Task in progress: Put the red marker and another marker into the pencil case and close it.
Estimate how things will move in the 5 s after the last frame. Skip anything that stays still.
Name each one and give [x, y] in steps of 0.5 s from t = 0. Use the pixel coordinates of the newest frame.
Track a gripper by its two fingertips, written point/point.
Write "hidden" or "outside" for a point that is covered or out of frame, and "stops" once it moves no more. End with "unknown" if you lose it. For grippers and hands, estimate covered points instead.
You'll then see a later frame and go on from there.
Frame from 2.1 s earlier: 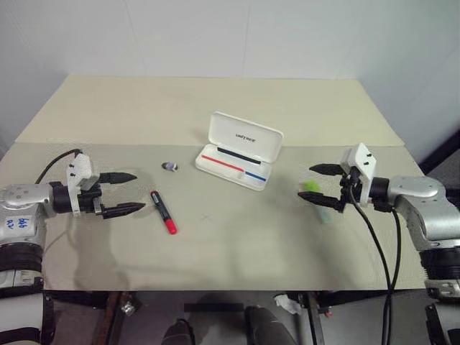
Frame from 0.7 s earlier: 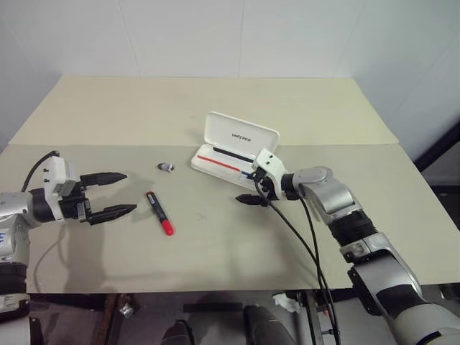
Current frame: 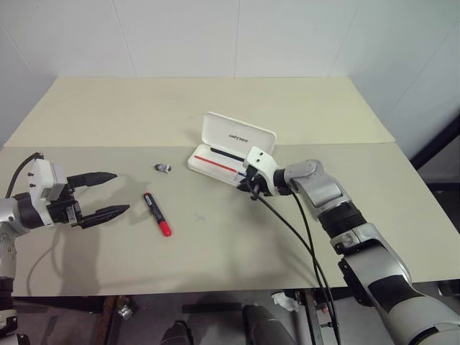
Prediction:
white pencil case: [232, 150] [229, 117] [237, 167] [237, 197] [234, 203] stops
red and black marker: [157, 215] [157, 215] [159, 214] [159, 214] [159, 214] [159, 214] [159, 214] [160, 213] [162, 213] [154, 216] [145, 183]
left gripper: [117, 175]/[130, 206] [118, 175]/[131, 205] [124, 180]/[135, 210] [124, 186]/[135, 216] [124, 187]/[137, 216] [130, 188]/[145, 214] [135, 189]/[154, 211] [136, 196]/[162, 206] [149, 206]/[176, 208] [149, 204]/[162, 206] [146, 170]/[157, 174]
right gripper: [240, 180]/[236, 188] [236, 159]/[232, 165] [255, 203]/[253, 210] [258, 228]/[258, 235] [259, 229]/[260, 240] [262, 217]/[265, 241] [265, 205]/[271, 241] [281, 195]/[285, 230] [295, 185]/[298, 218] [295, 184]/[296, 217] [295, 176]/[296, 209]

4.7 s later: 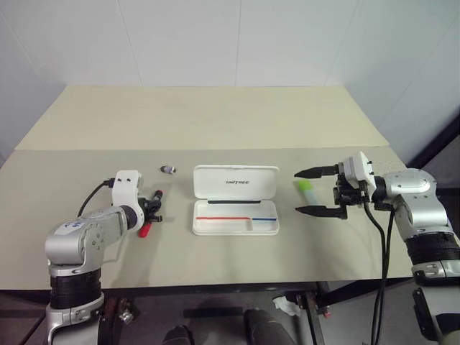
white pencil case: [236, 201] [233, 203] [249, 204] [248, 203] [248, 203] [248, 203] [247, 203] [245, 201] [243, 199] [242, 201] [239, 202]
red and black marker: [151, 214] [141, 162] [206, 172] [230, 191] [243, 203] [243, 208] [243, 213] [242, 212] [240, 212] [239, 213] [236, 214]
green highlighter: [313, 201] [329, 205] [329, 205] [328, 205] [328, 205] [327, 204] [327, 204] [323, 203] [317, 200] [319, 196] [315, 160]
left gripper: [147, 202]/[160, 203] [146, 148]/[155, 155] [219, 161]/[222, 173] [243, 184]/[245, 194] [255, 193]/[256, 207] [253, 186]/[251, 211] [250, 180]/[247, 214] [208, 179]/[206, 216] [176, 178]/[176, 216] [172, 174]/[172, 213] [171, 171]/[171, 211]
right gripper: [294, 175]/[295, 208] [296, 176]/[296, 210] [298, 181]/[297, 214] [312, 184]/[308, 218] [318, 186]/[312, 219] [322, 186]/[311, 216] [326, 186]/[310, 212] [325, 194]/[305, 209] [320, 198]/[304, 204] [320, 194]/[309, 197] [319, 157]/[306, 162]

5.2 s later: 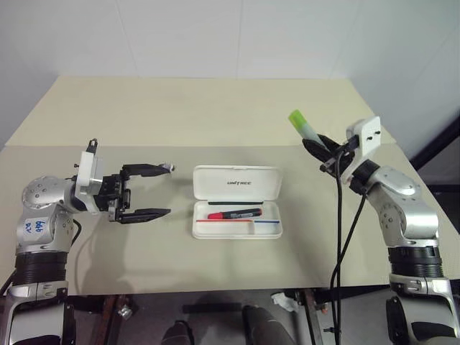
green highlighter: [310, 137] [263, 189] [230, 218] [227, 216] [226, 221] [224, 226] [225, 228] [226, 227] [228, 226] stops
left gripper: [170, 171]/[171, 211] [160, 182]/[162, 221] [152, 190]/[155, 229] [151, 193]/[155, 233] [151, 190]/[155, 231] [151, 188]/[155, 229] [147, 173]/[155, 210] [139, 143]/[154, 171] [144, 146]/[157, 172] [145, 140]/[165, 160] [170, 150]/[188, 166]
right gripper: [316, 134]/[302, 139] [268, 182]/[259, 194] [233, 210]/[229, 225] [229, 209]/[225, 223] [227, 206]/[225, 228] [226, 202]/[226, 232] [236, 194]/[238, 228] [259, 183]/[261, 219] [262, 180]/[261, 216] [262, 183]/[259, 219] [262, 178]/[259, 214]

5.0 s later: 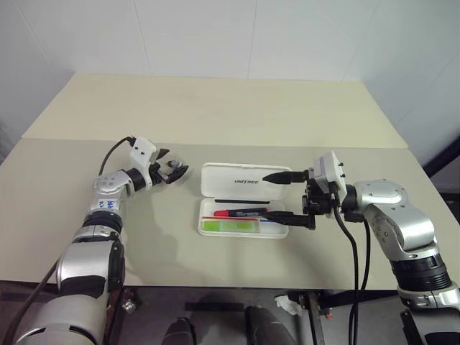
small purple eraser: [175, 165] [175, 165] [175, 165] [188, 144] [208, 129] [254, 172] [283, 205] [276, 215] [271, 222] stops
left gripper: [170, 150]/[188, 166] [173, 156]/[188, 167] [179, 162]/[187, 165] [191, 139]/[199, 146] [212, 123]/[218, 134] [257, 166]/[264, 178] [284, 199]/[291, 210] [276, 208]/[285, 220] [273, 205]/[285, 230] [268, 197]/[286, 223] [267, 198]/[279, 226]
right gripper: [262, 178]/[259, 214] [262, 179]/[260, 215] [262, 180]/[260, 215] [279, 182]/[276, 214] [293, 183]/[290, 213] [302, 187]/[297, 218] [310, 191]/[303, 221] stops

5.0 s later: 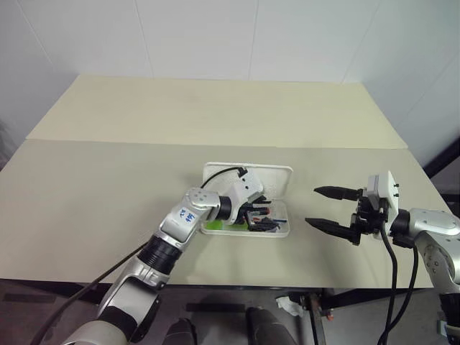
white pencil case: [247, 201] [247, 201] [247, 201] [247, 201] [246, 201] [247, 201] [247, 201] [247, 201] [247, 201] [248, 206] [249, 218]
left gripper: [267, 198]/[279, 226] [271, 195]/[287, 221] [267, 187]/[280, 216] [211, 172]/[220, 201] [175, 172]/[185, 200] [161, 173]/[172, 202] [156, 155]/[167, 184] [177, 149]/[185, 168] [207, 153]/[211, 160] [226, 170]/[229, 173] [231, 193]/[232, 197]
right gripper: [313, 190]/[305, 219] [313, 189]/[304, 218] [297, 198]/[288, 228] [276, 209]/[271, 239] [267, 221]/[268, 253] [270, 226]/[272, 256] [286, 201]/[287, 234] [296, 186]/[295, 217] [305, 177]/[303, 207] [314, 175]/[311, 206] [321, 172]/[318, 201]

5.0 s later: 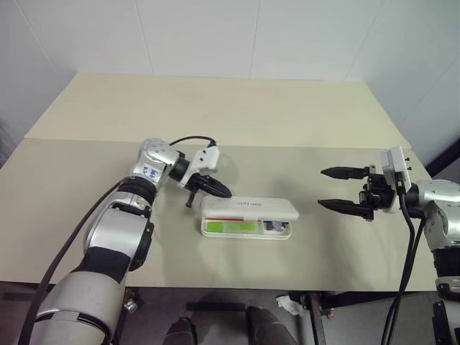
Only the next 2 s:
white pencil case: [249, 218] [245, 218] [240, 216] [238, 218] [236, 218]
left gripper: [230, 193]/[231, 196] [236, 201]/[238, 204] [239, 199]/[240, 202] [202, 182]/[203, 200] [170, 171]/[173, 201]

